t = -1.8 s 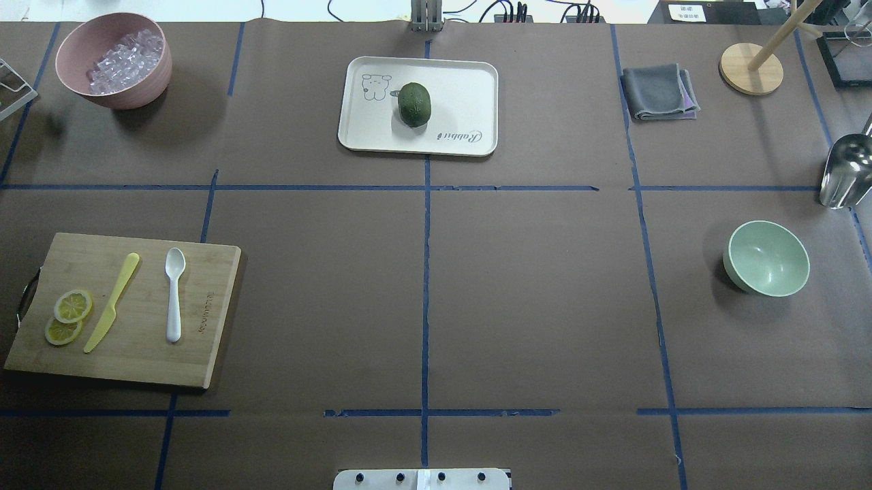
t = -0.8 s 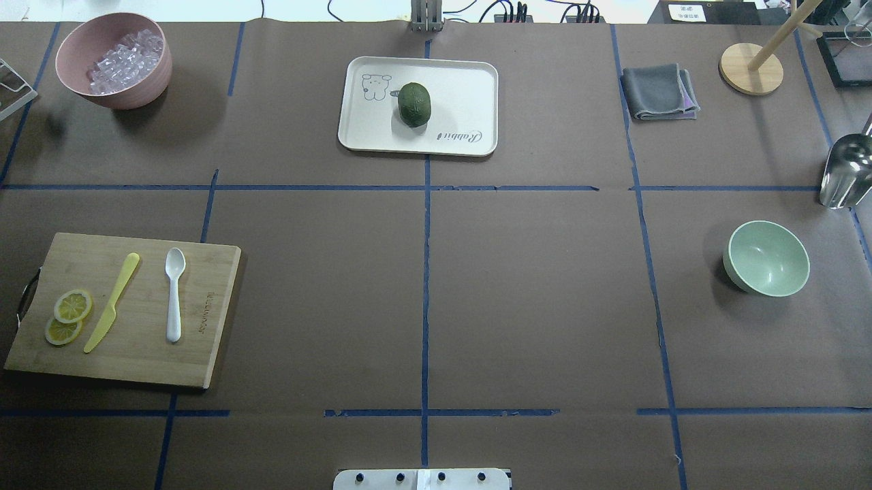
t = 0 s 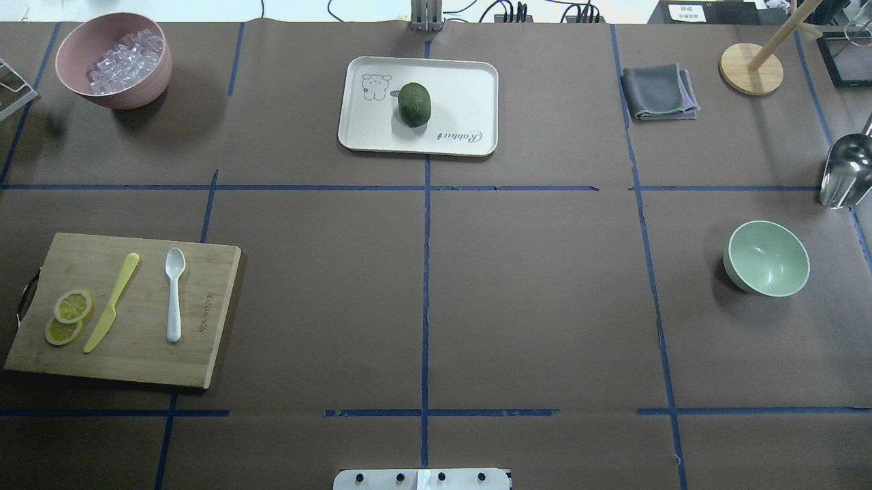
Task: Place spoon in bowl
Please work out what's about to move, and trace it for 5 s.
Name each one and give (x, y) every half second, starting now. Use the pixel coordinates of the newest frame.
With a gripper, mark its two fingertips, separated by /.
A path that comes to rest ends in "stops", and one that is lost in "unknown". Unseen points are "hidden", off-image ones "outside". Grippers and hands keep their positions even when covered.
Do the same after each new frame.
mint green bowl: (766, 259) (766, 259) (766, 259) (766, 259) (766, 259) (762, 259) (642, 258) (517, 256) (444, 260) (434, 270) (424, 280)
robot's right gripper: outside outside (806, 223)/(853, 229) (783, 255)/(830, 258) (783, 261)/(821, 263) (793, 260)/(797, 260) (740, 235)/(742, 235) (569, 240)/(572, 241) (472, 280)/(474, 281) (460, 286)/(462, 287) (449, 284)/(466, 288)

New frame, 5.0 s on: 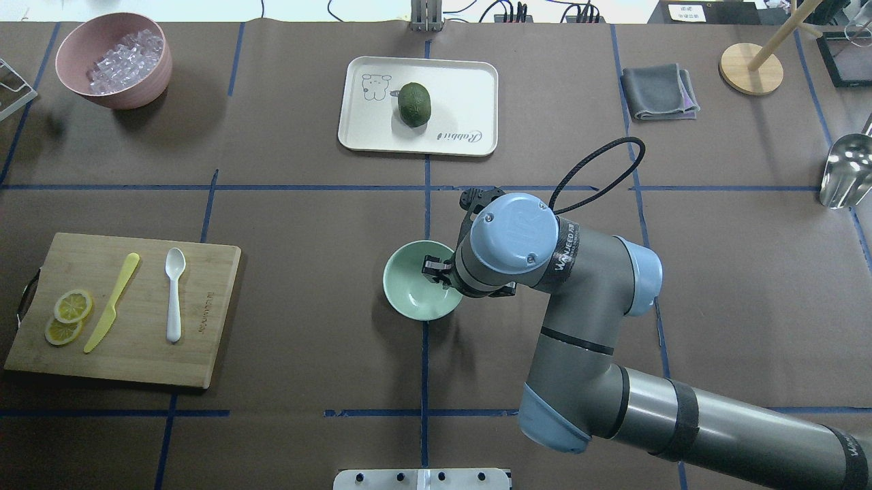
robot's left gripper: outside outside outside (9, 197)/(67, 197) (105, 252)/(161, 248) (136, 278)/(187, 273) (146, 288)/(194, 284) (150, 292)/(195, 289) (154, 296)/(194, 293) (164, 297)/(184, 295) (167, 296)/(176, 295)
robot's right gripper: (448, 284)/(467, 288) (435, 265)/(487, 279) (477, 229)/(533, 245) (585, 195)/(643, 200) (715, 169)/(773, 164) (765, 162)/(821, 154) stops

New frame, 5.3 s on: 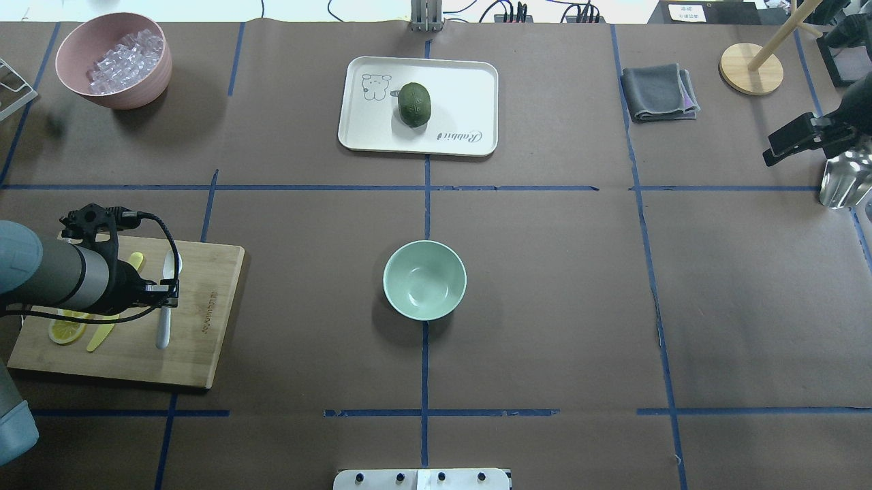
white plastic spoon: (168, 298) (257, 281) (382, 286) (420, 285) (426, 291) (429, 299) stops
robot's left gripper: (166, 300)/(175, 299) (249, 281)/(259, 280) (377, 287)/(387, 285) (416, 283)/(425, 281) (418, 289)/(428, 287) (418, 298)/(435, 294) (394, 299)/(450, 287) (305, 269)/(365, 262) (176, 205)/(237, 207) (60, 169)/(120, 176) outside
robot's right gripper: (768, 160)/(823, 154) (769, 162)/(824, 155) (769, 163)/(825, 156) (769, 163)/(825, 156) (769, 163)/(825, 156) (769, 163)/(825, 156) (769, 163)/(825, 156) (808, 173)/(862, 165) outside outside outside

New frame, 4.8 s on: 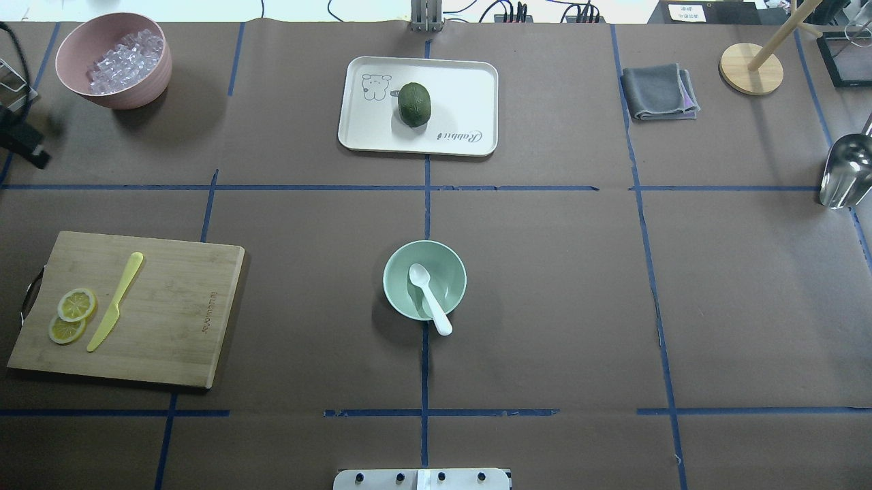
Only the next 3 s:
robot's left gripper: outside/(46, 163) outside outside outside outside stops

